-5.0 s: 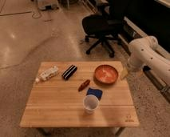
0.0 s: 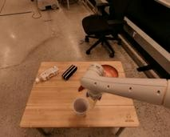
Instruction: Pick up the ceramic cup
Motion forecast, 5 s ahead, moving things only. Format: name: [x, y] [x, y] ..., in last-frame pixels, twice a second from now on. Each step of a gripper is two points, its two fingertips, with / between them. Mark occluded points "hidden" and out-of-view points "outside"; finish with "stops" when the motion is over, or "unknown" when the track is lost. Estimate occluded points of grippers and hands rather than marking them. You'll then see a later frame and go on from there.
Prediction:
white cup: [81, 107] [80, 107] [79, 107] [77, 107] stops
robot's right gripper: [102, 93]/[92, 107] [100, 93]/[91, 107] [99, 93]/[90, 109] [96, 94]/[89, 109] [95, 93]/[87, 109] [91, 89]/[84, 106] [85, 92]/[78, 108] [83, 95]/[76, 111] [82, 95]/[77, 107] [81, 95]/[77, 106] [79, 94]/[77, 99]

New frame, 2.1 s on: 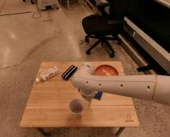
robot's right gripper: [95, 92]/[87, 109] [90, 89]/[83, 106] [84, 93]/[77, 110] [83, 95]/[76, 111] [82, 95]/[77, 107] [81, 95]/[77, 105] [79, 94]/[77, 99] [80, 93]/[75, 108] [80, 94]/[74, 112] [81, 95]/[75, 113] [79, 100]/[76, 110]

